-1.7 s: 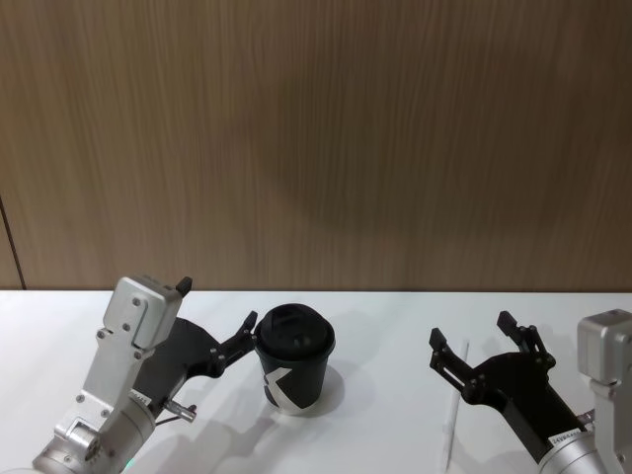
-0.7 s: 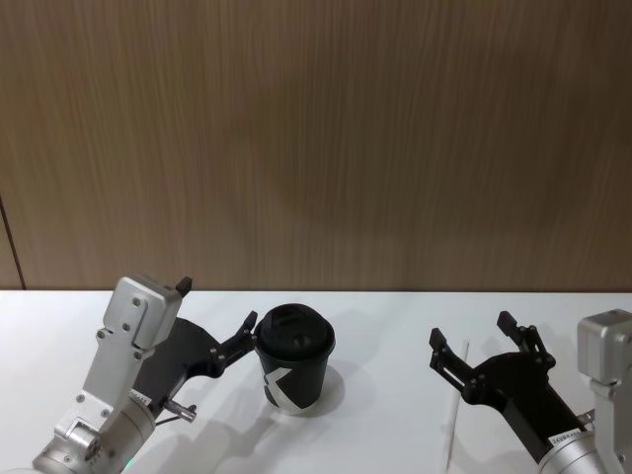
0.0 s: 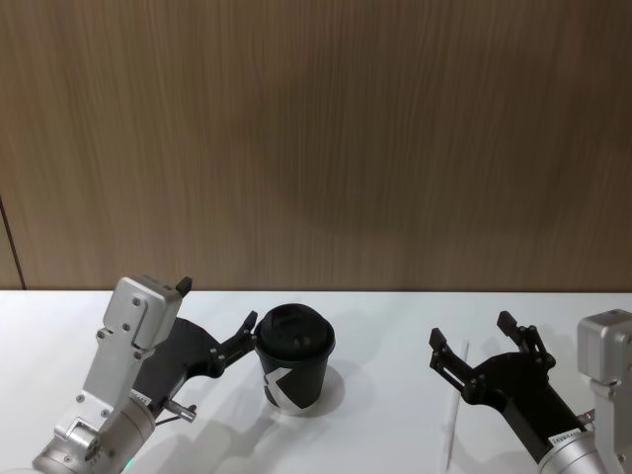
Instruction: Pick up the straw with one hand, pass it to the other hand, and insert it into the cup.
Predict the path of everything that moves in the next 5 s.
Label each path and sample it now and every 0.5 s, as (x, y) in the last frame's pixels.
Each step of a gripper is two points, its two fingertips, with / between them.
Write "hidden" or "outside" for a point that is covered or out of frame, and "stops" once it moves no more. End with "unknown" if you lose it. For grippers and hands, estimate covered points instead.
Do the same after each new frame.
robot's right gripper: (438, 336)/(504, 319) (438, 336)/(504, 318) (438, 336)/(504, 318) (438, 339)/(504, 321) (436, 361)/(500, 333) (434, 388)/(496, 356) (435, 404)/(498, 378) (445, 415)/(510, 392) (437, 429)/(500, 401) (431, 436)/(493, 412) (428, 442)/(490, 415)

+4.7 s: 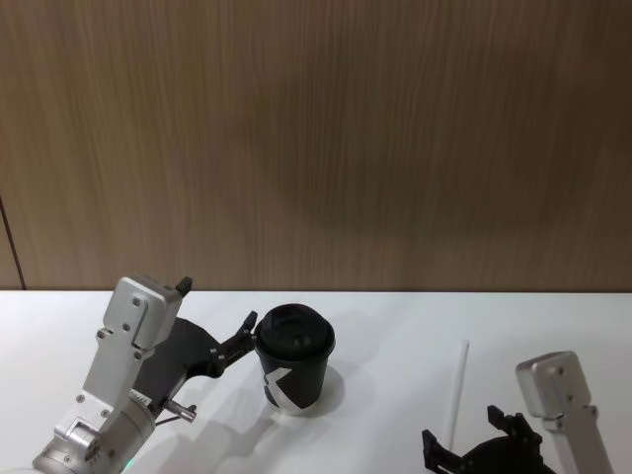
white straw: (455, 406) (455, 406) (455, 406) (455, 406) (455, 406) (455, 406) (455, 406) (455, 406) (448, 404) (417, 398) (420, 391)
robot's right gripper: (429, 438)/(491, 413) (428, 444)/(490, 417) (423, 440)/(485, 420) (416, 436)/(479, 418) (412, 441)/(474, 423) (412, 443)/(475, 427) (412, 448)/(474, 434) (414, 449)/(470, 437) (427, 446)/(456, 440) (442, 446)/(446, 445) (443, 444)/(445, 444)

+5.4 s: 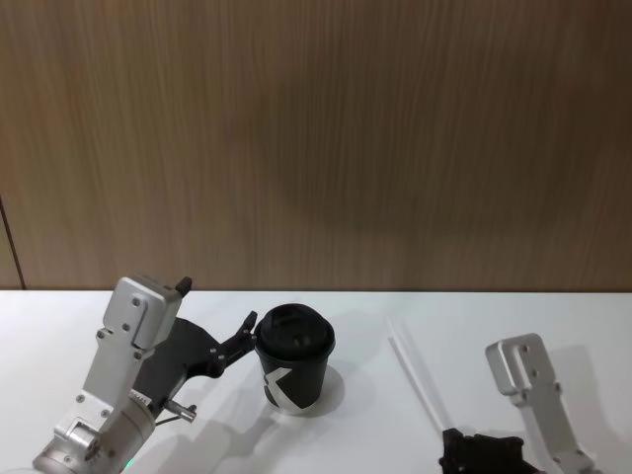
white straw: (422, 385) (433, 363) (446, 334) (451, 294) (436, 259) (427, 246) (424, 242) stops
robot's left gripper: (188, 280)/(251, 314) (188, 280)/(251, 314) (188, 280)/(251, 314) (188, 280)/(251, 314) (188, 280)/(251, 314) (188, 280)/(251, 314) (195, 275)/(257, 311) (215, 251)/(276, 293) (237, 232)/(292, 279) (279, 217)/(326, 268) (315, 207)/(358, 253)
robot's right gripper: (450, 438)/(452, 437) (476, 425)/(478, 424) (505, 399)/(506, 397) (526, 359)/(528, 357) (522, 323)/(523, 321) (518, 310)/(519, 307) (517, 306)/(518, 303) stops

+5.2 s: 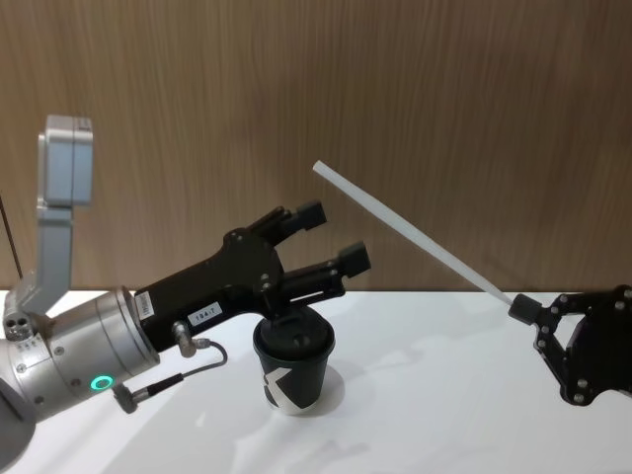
white straw: (423, 241) (423, 241) (423, 241) (423, 241) (423, 241) (423, 241) (419, 245) (401, 258) (359, 264) (319, 266) (290, 271)
robot's left gripper: (324, 206)/(366, 249) (347, 203)/(388, 239) (364, 189)/(404, 218) (376, 185)/(406, 204) (384, 191)/(394, 198) (384, 195)/(386, 196) (383, 196)/(385, 197) (383, 214)/(385, 216) (348, 227)/(350, 229) (305, 223)/(307, 225) (285, 231)/(287, 233)
robot's right gripper: (517, 304)/(518, 301) (517, 304)/(518, 301) (517, 304)/(518, 301) (517, 304)/(518, 301) (517, 304)/(518, 301) (516, 305)/(518, 301) (501, 318)/(521, 282) (490, 339)/(532, 261) (489, 345)/(536, 256) stops

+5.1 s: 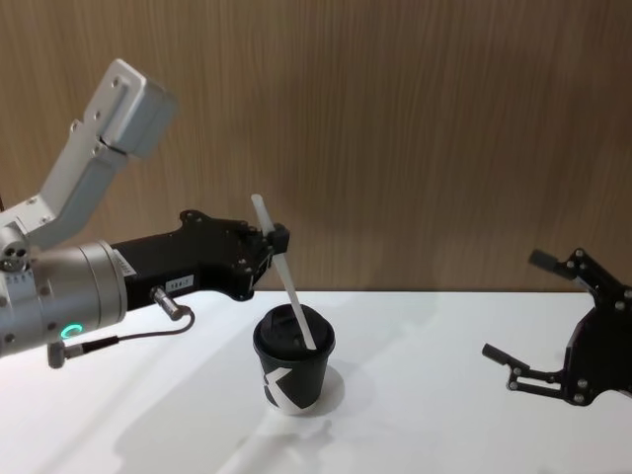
white straw: (284, 272) (275, 270) (274, 264) (276, 259) (277, 261) (281, 266) (285, 299) (293, 331) (301, 346) stops
robot's left gripper: (282, 233)/(284, 235) (274, 234)/(276, 236) (275, 221)/(277, 223) (276, 219)/(278, 221) (277, 222)/(279, 223) (282, 227)/(284, 229) (281, 231)/(283, 233) (273, 226)/(294, 244) (260, 217)/(306, 254) (253, 199)/(308, 241) (258, 196)/(316, 238)
robot's right gripper: (489, 345)/(536, 256) (489, 345)/(536, 256) (489, 345)/(536, 256) (489, 345)/(536, 256) (489, 345)/(536, 256) (489, 345)/(536, 256) (489, 345)/(536, 256) (489, 345)/(536, 256) (488, 331)/(538, 244) (485, 248)/(550, 174) (449, 191)/(517, 133)

